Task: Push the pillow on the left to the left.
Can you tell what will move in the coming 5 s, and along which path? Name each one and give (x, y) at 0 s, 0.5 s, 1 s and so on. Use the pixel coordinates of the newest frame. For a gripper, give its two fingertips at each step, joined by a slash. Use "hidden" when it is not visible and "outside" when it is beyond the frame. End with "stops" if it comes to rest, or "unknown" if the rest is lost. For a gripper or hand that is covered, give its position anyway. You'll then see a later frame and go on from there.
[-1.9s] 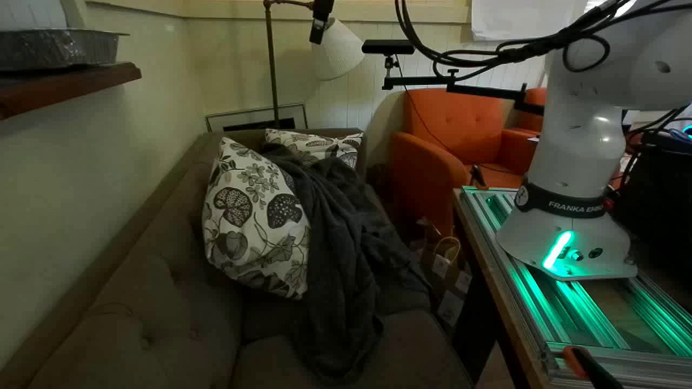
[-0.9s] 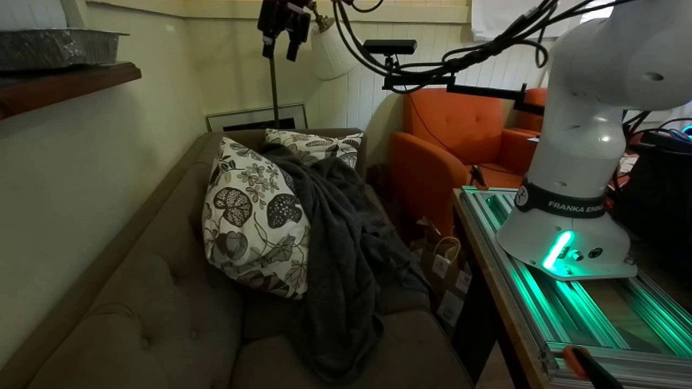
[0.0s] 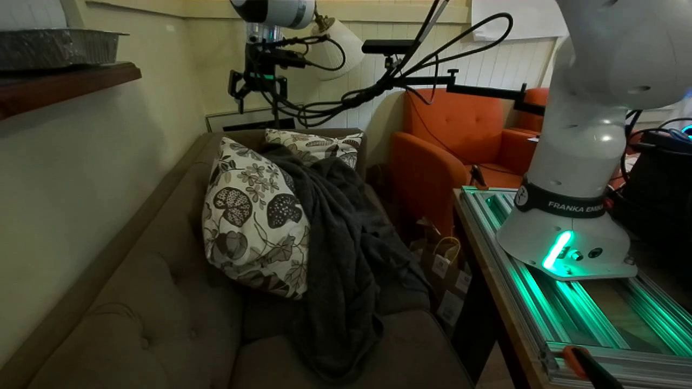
gripper: (273, 114)/(242, 113) (271, 116)/(241, 115) (254, 125)/(223, 124) (249, 134)/(220, 134) (251, 144)/(222, 144) (252, 149)/(223, 150) (249, 156)/(226, 158) (241, 160)/(232, 161) (235, 162)/(232, 162) (197, 157)/(194, 157) (157, 150)/(153, 150)

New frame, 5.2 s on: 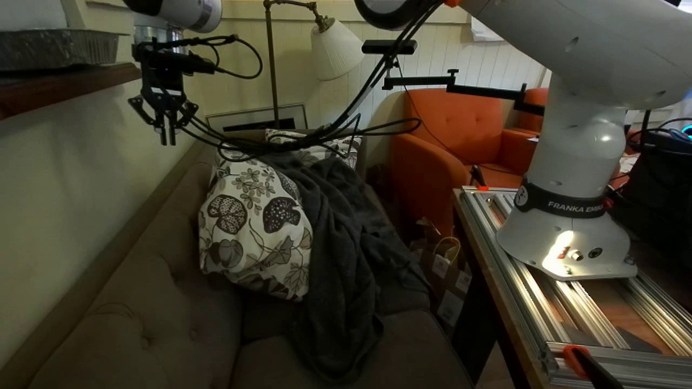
gripper: (174, 144)/(167, 144) (224, 133)/(200, 131) (246, 146)/(217, 145) (249, 156)/(225, 157) (243, 160)/(233, 161) (239, 161)/(236, 161) (233, 155)/(231, 156) (224, 153)/(222, 153) (211, 152)/(209, 152) (204, 152)/(201, 152) (197, 150)/(194, 150)

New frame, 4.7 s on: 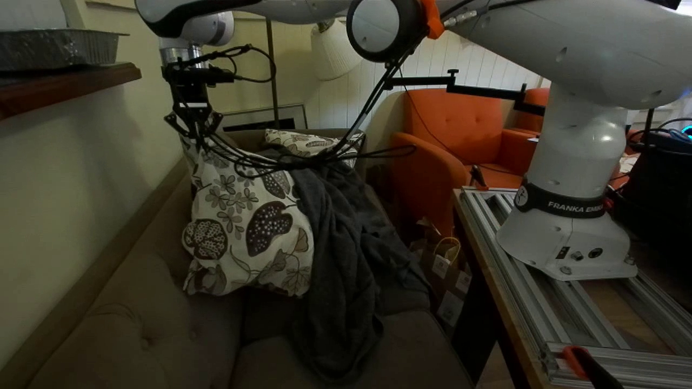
gripper: (204, 152)/(202, 153) (189, 143)/(186, 143) (208, 130)/(195, 131) (249, 131)/(228, 130) (242, 140)/(237, 139) (239, 147)/(239, 147) (239, 167)/(239, 167) (221, 172)/(221, 172) (203, 187)/(202, 187) (190, 214)/(189, 214) (191, 221)/(191, 221)

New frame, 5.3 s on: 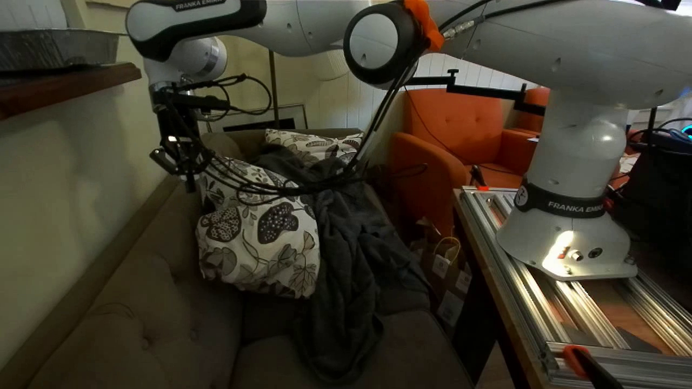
floral patterned pillow: (256, 226) (256, 226) (256, 226) (256, 226) (254, 229) (252, 233) (247, 238) (244, 244) (239, 252) (236, 258) (242, 256)
gripper: (194, 192)/(194, 192) (212, 151)/(211, 151) (243, 161)/(242, 161) (263, 180)/(262, 180) (266, 189)/(266, 189) (259, 193)/(259, 193) (248, 198)/(248, 198) (239, 204)/(238, 204) (229, 218)/(229, 219) (215, 236)/(214, 236) (200, 215)/(200, 215)

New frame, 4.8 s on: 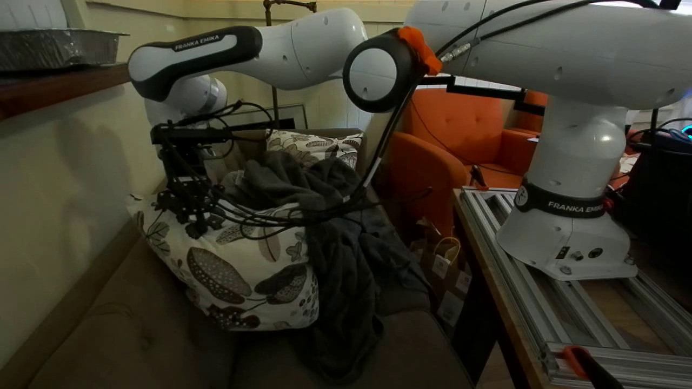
floral patterned pillow: (235, 263) (251, 247) (257, 240) (257, 240) (252, 245) (240, 261) (226, 282) (219, 289) stops
gripper: (206, 233)/(206, 233) (195, 180)/(195, 180) (227, 170)/(227, 170) (245, 195)/(245, 195) (234, 206)/(234, 206) (216, 216)/(215, 216) (205, 244)/(204, 244) (189, 269)/(188, 269) (176, 218)/(175, 218) (214, 167)/(208, 166) (248, 139)/(227, 141)

